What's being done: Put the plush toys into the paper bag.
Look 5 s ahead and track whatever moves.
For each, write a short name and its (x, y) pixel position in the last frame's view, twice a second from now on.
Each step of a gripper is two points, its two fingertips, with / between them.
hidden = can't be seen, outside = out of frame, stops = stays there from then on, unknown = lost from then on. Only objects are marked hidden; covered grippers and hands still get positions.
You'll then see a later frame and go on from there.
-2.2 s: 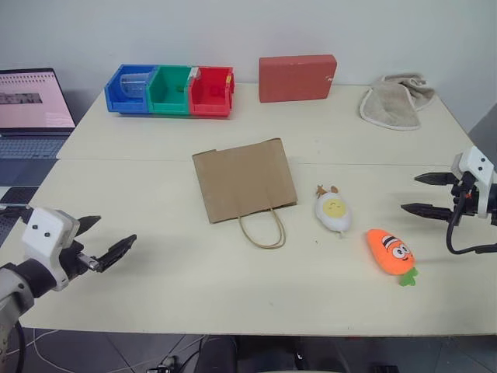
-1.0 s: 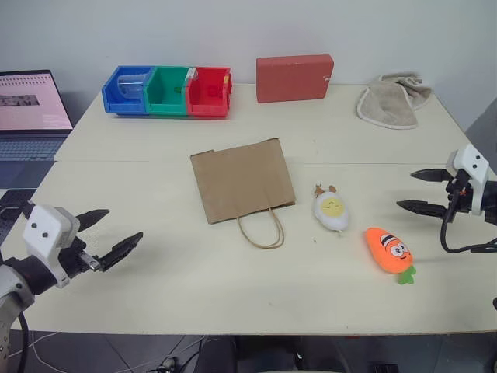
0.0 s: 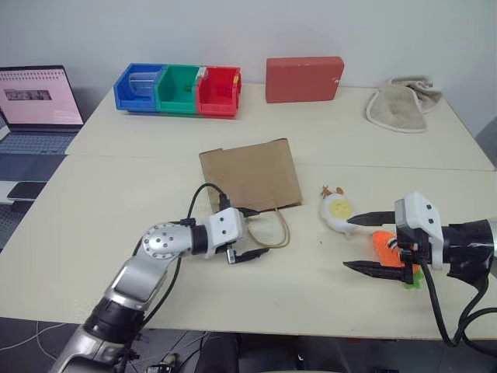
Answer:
brown paper bag: (251, 182) (251, 182) (251, 183) (251, 180) (253, 180) (254, 176) (251, 171) (253, 174) (255, 177) stops
left gripper: (260, 213)/(269, 249) (274, 226)/(278, 247) (281, 231)/(283, 234) (285, 200)/(286, 203) (281, 185)/(283, 188) (270, 144)/(271, 147) (262, 89)/(264, 94) (273, 122)/(274, 126) (283, 154)/(284, 157) (286, 167)/(288, 170) (286, 166)/(287, 170)
right gripper: (346, 221)/(342, 263) (346, 225)/(341, 268) (346, 227)/(339, 263) (314, 229)/(311, 240) (264, 202)/(260, 207) (262, 204)/(259, 208) (262, 205)/(259, 208) (291, 203)/(284, 215) (321, 201)/(310, 222) (346, 203)/(336, 227) (343, 213)/(341, 224)

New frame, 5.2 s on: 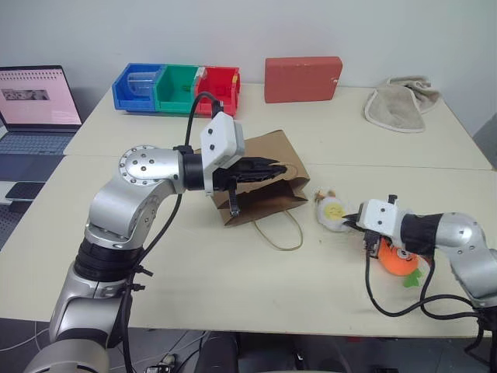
brown paper bag: (255, 179) (258, 180) (261, 181) (262, 182) (262, 184) (262, 185) (262, 185) (262, 185) (265, 186) stops
white egg plush toy: (333, 213) (307, 204) (281, 192) (270, 188) (269, 189) (269, 189) (269, 189) (269, 189) (273, 191) stops
orange carrot plush toy: (396, 256) (397, 256) (397, 256) (398, 256) (397, 256) (395, 256) (394, 254) (385, 250) (306, 231) (265, 214) (257, 205)
left gripper: (286, 166)/(287, 169) (288, 167)/(290, 171) (291, 169)/(292, 173) (291, 171)/(293, 175) (293, 175)/(294, 178) (294, 180)/(296, 184) (295, 185)/(296, 189) (294, 187)/(295, 191) (295, 175)/(296, 179) (296, 171)/(298, 175) (298, 172)/(299, 176)
right gripper: (342, 217)/(342, 223) (313, 206)/(313, 212) (282, 193)/(280, 198) (272, 184)/(261, 198) (311, 196)/(300, 230) (369, 220)/(367, 257) (388, 237)/(385, 257) (397, 247)/(394, 256) (318, 229)/(315, 237) (275, 210)/(272, 218) (264, 196)/(258, 207)

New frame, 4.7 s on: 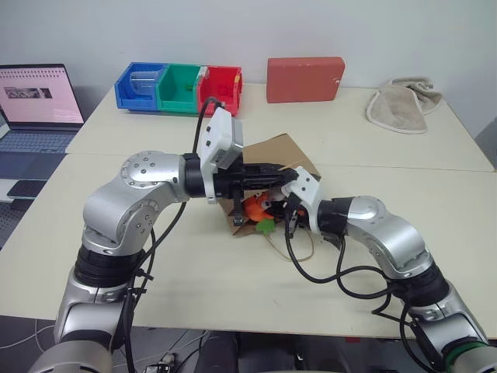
brown paper bag: (266, 184) (267, 184) (268, 185) (296, 193) (299, 194) (293, 197) (293, 196) (294, 191) (308, 186) (318, 184) (319, 183)
white egg plush toy: (275, 190) (275, 190) (275, 191) (298, 203) (305, 203) (301, 204) (301, 204) (303, 197) (314, 191) hidden hidden
orange carrot plush toy: (259, 208) (257, 205) (256, 206) (273, 211) (283, 207) (274, 208) (275, 207) (276, 200) (283, 193) hidden hidden
left gripper: (297, 172)/(298, 176) (298, 173)/(300, 177) (299, 174)/(301, 178) (300, 175)/(302, 179) (301, 173)/(303, 177) (308, 176)/(309, 180) (308, 167)/(309, 171) (299, 156)/(301, 160) (304, 131)/(306, 136) (294, 125)/(299, 136) (265, 134)/(275, 157)
right gripper: (267, 203)/(264, 211) (264, 193)/(255, 209) (265, 186)/(248, 213) (295, 194)/(285, 234) (312, 195)/(307, 237) (348, 244)/(339, 281) (327, 245)/(318, 262) (326, 237)/(322, 244) (351, 205)/(349, 209) (381, 180)/(375, 191) (407, 168)/(394, 191)

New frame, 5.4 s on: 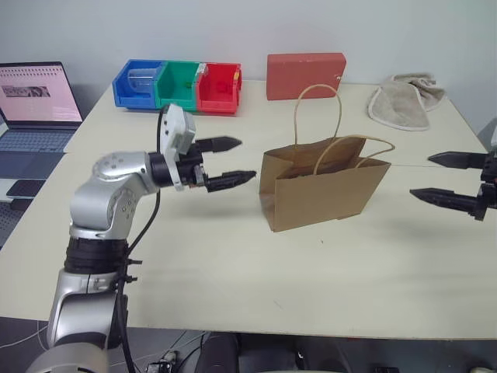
brown paper bag: (320, 183) (320, 183) (319, 184) (319, 186) (322, 188) (322, 188) (320, 192) (335, 210) (336, 216) stops
left gripper: (241, 142)/(256, 173) (256, 154)/(270, 182) (263, 157)/(276, 183) (268, 165)/(280, 193) (276, 173)/(287, 205) (283, 176)/(293, 192) (283, 183)/(285, 186) (291, 185)/(294, 188) (289, 188)/(292, 204) (235, 184)/(242, 213) (179, 177)/(189, 207)
right gripper: (427, 159)/(409, 191) (370, 176)/(362, 222) (356, 174)/(346, 222) (360, 177)/(350, 223) (362, 189)/(351, 233) (359, 187)/(346, 234) (360, 183)/(342, 228) (414, 194)/(391, 239) (409, 201)/(387, 246) (434, 184)/(415, 228) (463, 176)/(448, 221)

